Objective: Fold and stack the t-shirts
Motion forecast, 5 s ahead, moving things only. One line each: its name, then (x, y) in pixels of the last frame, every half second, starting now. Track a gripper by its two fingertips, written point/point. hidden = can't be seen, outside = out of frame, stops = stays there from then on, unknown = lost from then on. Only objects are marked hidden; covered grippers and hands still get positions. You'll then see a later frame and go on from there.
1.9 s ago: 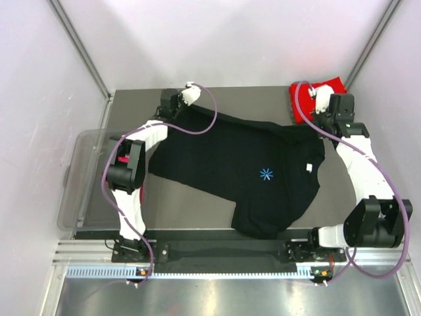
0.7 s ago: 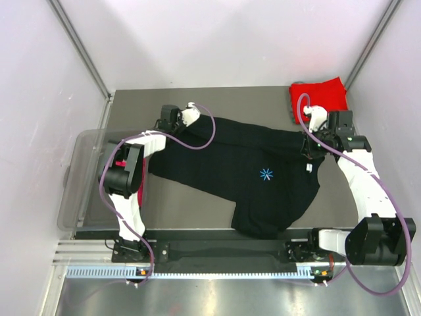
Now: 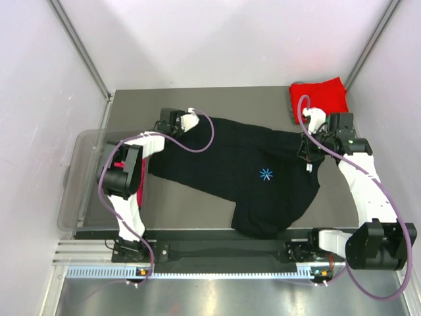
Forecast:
robot's left gripper: (167, 129)/(171, 134) (171, 118)/(175, 122) (174, 131)/(178, 135) (174, 130)/(176, 134) (171, 131)/(174, 134) stops
robot's right gripper: (299, 153)/(299, 153) (298, 154)/(298, 154) (297, 154)/(297, 154) (297, 154)/(297, 154) (299, 153)/(299, 153) (303, 137)/(303, 137) (305, 137)/(313, 134) (293, 161)/(296, 159) (286, 161)/(290, 158) (281, 160)/(285, 156) (281, 157)/(281, 157)

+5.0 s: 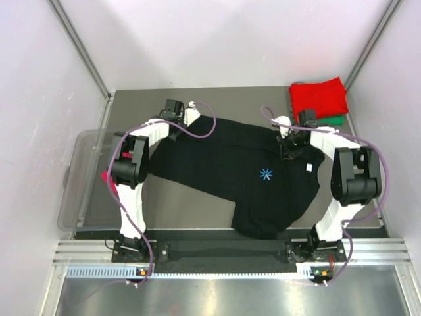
robot's right gripper: (281, 157)/(281, 157) (275, 156)/(275, 156) (279, 159)/(280, 157) (280, 157)/(281, 156) (312, 150)/(317, 148) (314, 150)/(320, 149) (312, 148)/(312, 148) (322, 141)/(322, 141) (326, 135)/(327, 135) (338, 121)/(345, 119) (292, 151)/(295, 147)

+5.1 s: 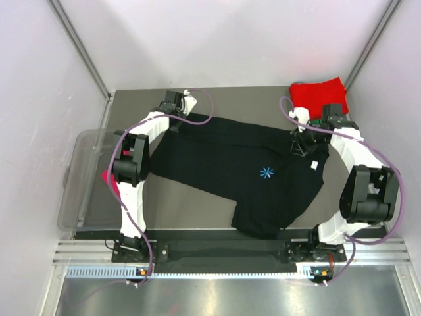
robot's right gripper: (291, 151)/(295, 148) (285, 156)/(289, 152) (283, 157)/(288, 152) (284, 156)/(289, 152) (284, 153)/(288, 150) (285, 151)/(290, 148) (283, 159)/(287, 156) (282, 157)/(286, 154) (285, 154)/(285, 154) (281, 153)/(281, 153) (282, 164)/(282, 164)

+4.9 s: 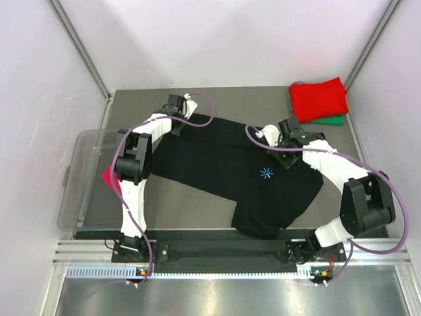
robot's right gripper: (282, 164)/(282, 164) (272, 153)/(272, 153) (268, 163)/(274, 160) (292, 172)/(297, 170) (291, 170)/(295, 168) (297, 168)/(297, 168) (299, 172)/(299, 172) (298, 175)/(301, 174) (295, 161)/(298, 158) (273, 175)/(276, 171) (265, 174)/(268, 170)

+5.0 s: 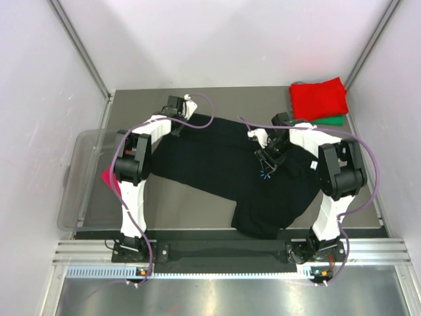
black t-shirt with blue star: (247, 169) (247, 169) (247, 169) (247, 169) (247, 169) (246, 169) (245, 169) (245, 169) (246, 162) stops
robot's left gripper: (172, 131)/(174, 132) (172, 131)/(174, 132) (172, 131)/(174, 132) (172, 131)/(174, 132) (172, 131)/(174, 132) (172, 128)/(174, 129) (173, 123)/(175, 124) (173, 123)/(175, 124) (175, 117)/(176, 118) (178, 112)/(181, 113) (176, 108)/(184, 113)
robot's right gripper: (265, 174)/(268, 169) (266, 171)/(268, 168) (266, 168)/(266, 168) (264, 165)/(265, 165) (259, 156)/(263, 152) (304, 137)/(311, 135) (316, 139)/(324, 137) (322, 142)/(322, 142) (326, 134)/(326, 134) (329, 135)/(336, 134) (335, 146)/(344, 142)

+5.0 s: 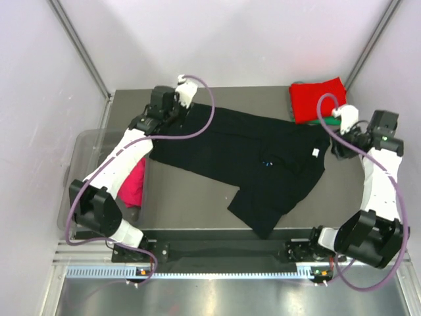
robot's left gripper: (175, 113)/(183, 118) (222, 150)/(228, 152) (256, 158)/(260, 159) (265, 161)/(267, 162) (265, 161)/(265, 161) (261, 157)/(263, 158) (259, 156)/(264, 158) (262, 160)/(266, 162) (265, 161)/(265, 161) (263, 162)/(263, 162) (263, 159)/(268, 161)
robot's right gripper: (332, 150)/(340, 146) (300, 178)/(306, 173) (306, 179)/(312, 176) stops

